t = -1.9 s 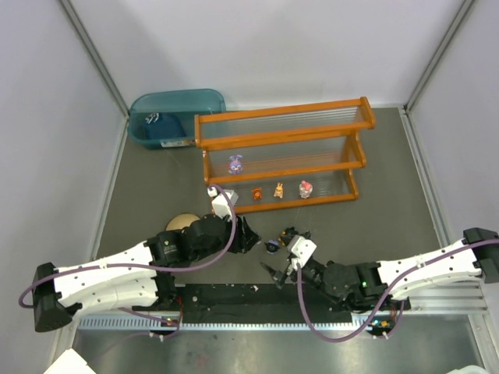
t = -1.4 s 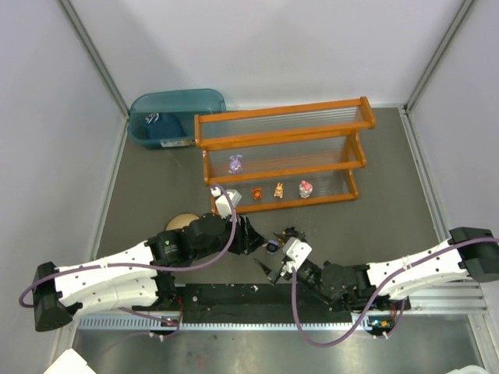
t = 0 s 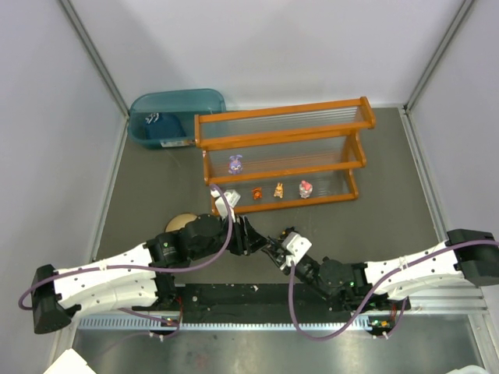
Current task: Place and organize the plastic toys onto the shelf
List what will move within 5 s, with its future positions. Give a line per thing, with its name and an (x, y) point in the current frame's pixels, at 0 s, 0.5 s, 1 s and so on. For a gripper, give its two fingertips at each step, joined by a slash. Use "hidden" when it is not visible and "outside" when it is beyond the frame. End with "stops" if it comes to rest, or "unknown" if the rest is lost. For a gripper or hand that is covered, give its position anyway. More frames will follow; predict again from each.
small blue figurine: hidden hidden (276, 224) (275, 195) (267, 174) (264, 163) (265, 160) stops
robot's left gripper: (261, 239)/(269, 241) (258, 238)/(273, 242) (243, 229)/(259, 234) (222, 233)/(241, 237) stops
robot's right gripper: (264, 241)/(267, 238) (262, 242)/(267, 237) (270, 232)/(275, 227) (270, 187)/(276, 184) (261, 172)/(267, 170) (261, 162)/(267, 160) stops

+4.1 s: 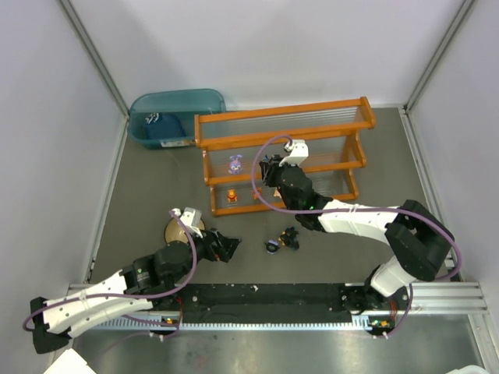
robot's left gripper: (220, 233)/(240, 238) (220, 233)/(240, 238) (220, 233)/(240, 239) (220, 233)/(240, 239) (220, 233)/(240, 239) (219, 233)/(239, 238) (217, 233)/(238, 239) (234, 241)/(255, 249) (248, 239)/(269, 244) (260, 237)/(278, 239) (265, 238)/(279, 240)
robot's right gripper: (264, 161)/(270, 161) (264, 161)/(270, 162) (264, 161)/(271, 162) (264, 164)/(273, 164) (263, 164)/(273, 164) (258, 165)/(277, 164) (269, 171)/(289, 167) (298, 198)/(318, 193) (310, 209)/(329, 205) (313, 211)/(332, 208) (314, 212)/(334, 209)

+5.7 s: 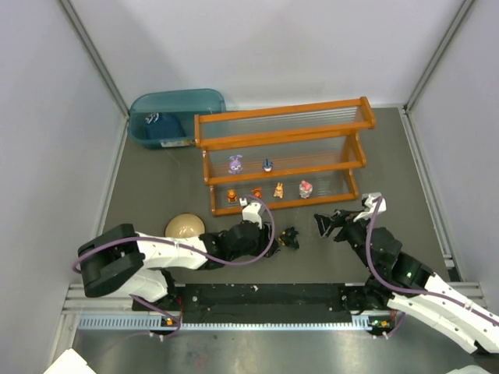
robot's left gripper: (268, 242)/(279, 244) (269, 243)/(277, 246) (270, 251)/(276, 258) (268, 259)/(271, 268) (268, 260)/(271, 269) (267, 254)/(272, 270) (263, 232)/(272, 250) (247, 226)/(260, 241) (243, 223)/(257, 237) (240, 221)/(254, 235) (239, 221)/(252, 235)
robot's right gripper: (315, 214)/(335, 211) (316, 214)/(336, 211) (317, 215)/(336, 212) (317, 215)/(336, 213) (317, 216)/(336, 213) (317, 217)/(336, 214) (305, 227)/(324, 219) (278, 270)/(290, 246) (272, 277)/(282, 253) (266, 274)/(274, 255) (265, 272)/(271, 256)

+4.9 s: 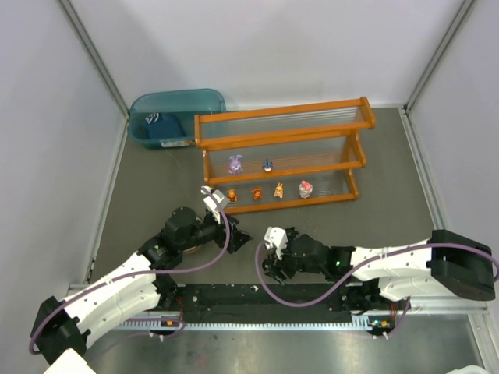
black-hooded purple figurine: (268, 265) (267, 265) (267, 265) (271, 249) (284, 212) (300, 173) (297, 163) (296, 160) stops
robot's left gripper: (239, 221)/(252, 235) (239, 221)/(252, 235) (238, 221)/(252, 235) (237, 220)/(251, 234) (235, 218)/(249, 232) (234, 217)/(248, 230) stops
robot's right gripper: (264, 272)/(271, 256) (266, 270)/(271, 259) (267, 269)/(270, 261) (267, 265)/(271, 257) (285, 201)/(293, 197) (297, 172)/(306, 171) (293, 169)/(302, 168) (293, 159)/(301, 159) stops

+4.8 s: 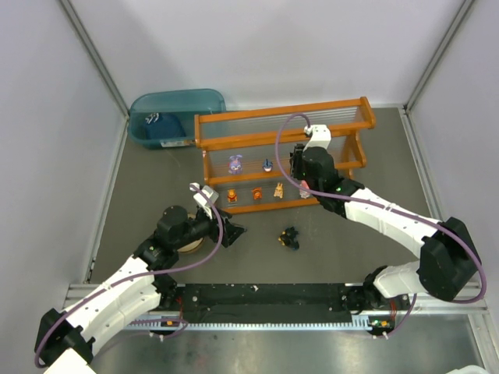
black dragon toy: (289, 238) (289, 238) (289, 238) (289, 238) (289, 238) (289, 238) (289, 238) (291, 240) (293, 242) (296, 245) (298, 248)
robot's left gripper: (231, 215)/(246, 227) (232, 215)/(246, 227) (232, 215)/(246, 227) (232, 218)/(246, 229) (252, 233)/(266, 244) (269, 228)/(285, 233) (277, 224)/(293, 228) (281, 234)/(290, 236) (288, 235)/(288, 235) (287, 240)/(287, 240) (286, 237)/(298, 241)
robot's right gripper: (293, 160)/(302, 159) (291, 160)/(303, 159) (286, 160)/(305, 159) (295, 166)/(318, 165) (306, 203)/(328, 202) (313, 211)/(333, 212) (315, 213)/(335, 214) (316, 214)/(336, 215) (318, 215)/(338, 216) (320, 216)/(340, 217) (321, 217)/(341, 218)

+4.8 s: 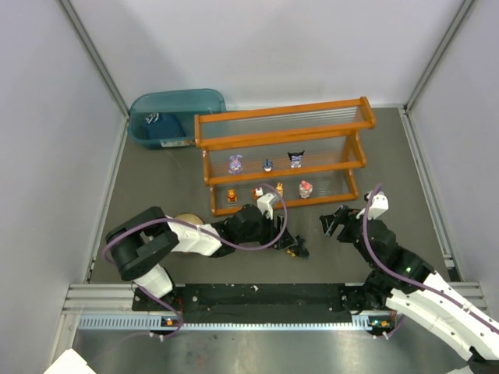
black dragon toy: (298, 248) (298, 248) (298, 248) (298, 248) (299, 249) (300, 254) (295, 259) (274, 268) (267, 279) (261, 282) (257, 286)
robot's left gripper: (285, 237)/(296, 241) (292, 237)/(305, 242) (288, 241)/(301, 244) (291, 242)/(302, 245) (293, 243)/(301, 245) (295, 250)/(301, 253) (288, 247)/(291, 253) (272, 258)/(272, 264) (268, 268)/(267, 275) (262, 271)/(260, 277) (260, 275)/(257, 282)
robot's right gripper: (321, 217)/(341, 218) (322, 217)/(342, 219) (322, 217)/(343, 218) (323, 216)/(343, 218) (323, 216)/(343, 218) (323, 217)/(342, 217) (303, 238)/(316, 227) (296, 257)/(300, 237) (284, 263)/(286, 241) (273, 270)/(274, 246) (267, 280)/(265, 256)

